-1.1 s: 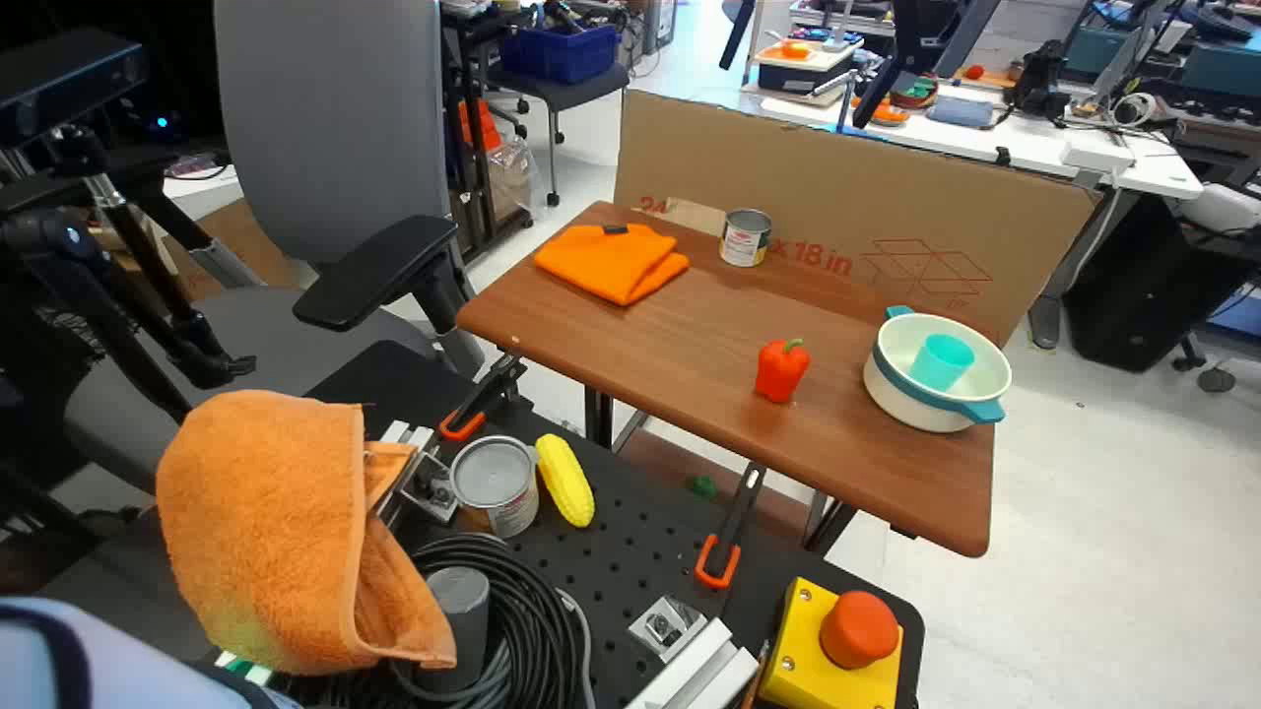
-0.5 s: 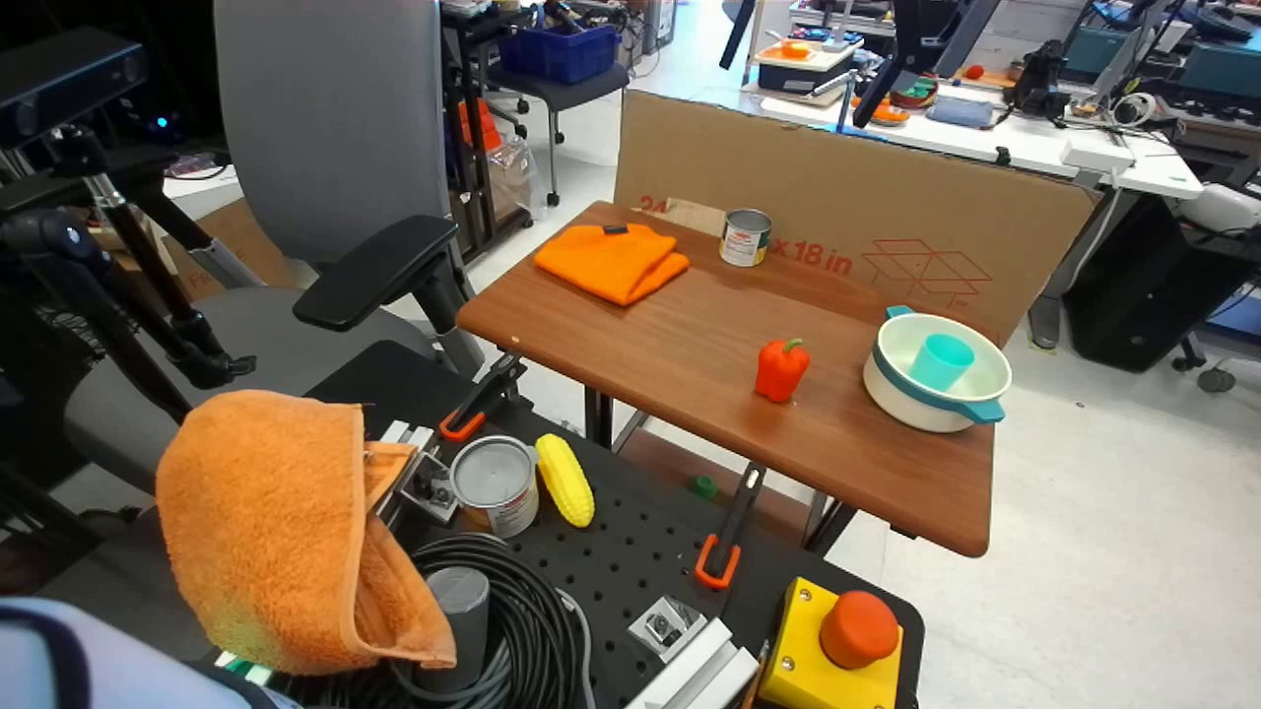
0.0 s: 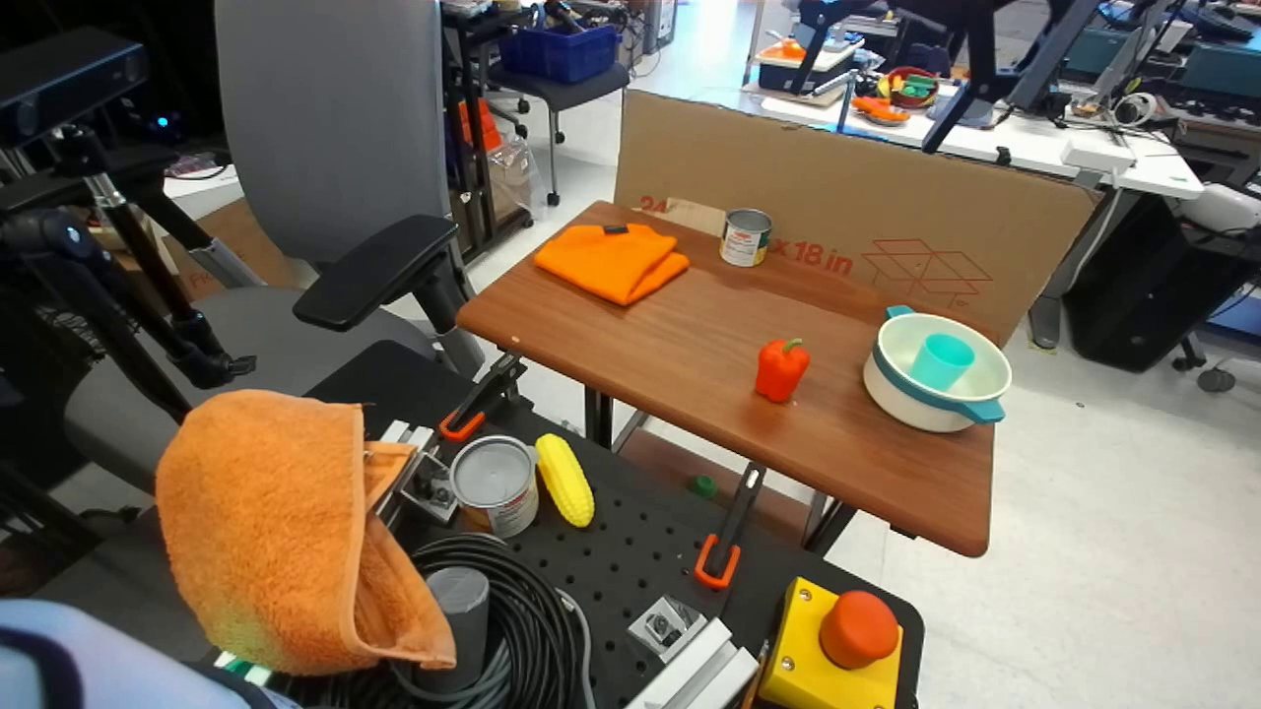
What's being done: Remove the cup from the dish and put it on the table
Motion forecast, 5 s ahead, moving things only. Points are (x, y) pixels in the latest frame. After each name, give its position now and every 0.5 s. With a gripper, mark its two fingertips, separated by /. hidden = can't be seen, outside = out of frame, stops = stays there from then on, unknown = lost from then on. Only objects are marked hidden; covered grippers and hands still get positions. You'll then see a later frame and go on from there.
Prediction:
teal plastic cup: (940, 366) (940, 366) (940, 366) (940, 366) (940, 366) (945, 349) (955, 312) (965, 274) (993, 165) (976, 201) (956, 236)
gripper: (922, 147)/(802, 94) (1017, 225)/(904, 173) (1026, 282)/(926, 234) (1009, 317)/(918, 273) (1010, 355)/(921, 313) (985, 378)/(903, 340) (955, 372)/(916, 354) (984, 290)/(943, 274) (1016, 172)/(973, 156) (996, 208)/(958, 193) (972, 244)/(939, 228)

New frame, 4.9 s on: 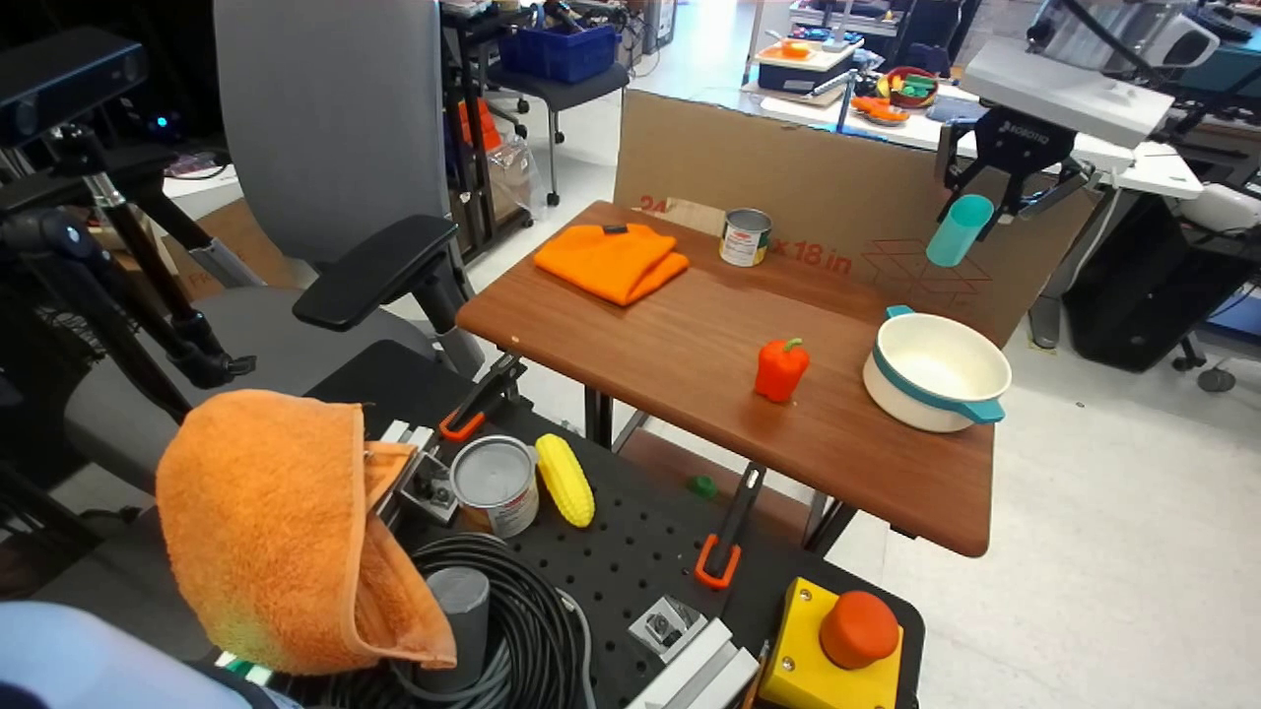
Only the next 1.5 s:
teal plastic cup: (959, 230) (935, 273) (931, 285) (929, 295)
gripper: (977, 237)/(943, 222) (952, 279)/(920, 263) (945, 306)/(915, 290) (972, 288)/(912, 255)

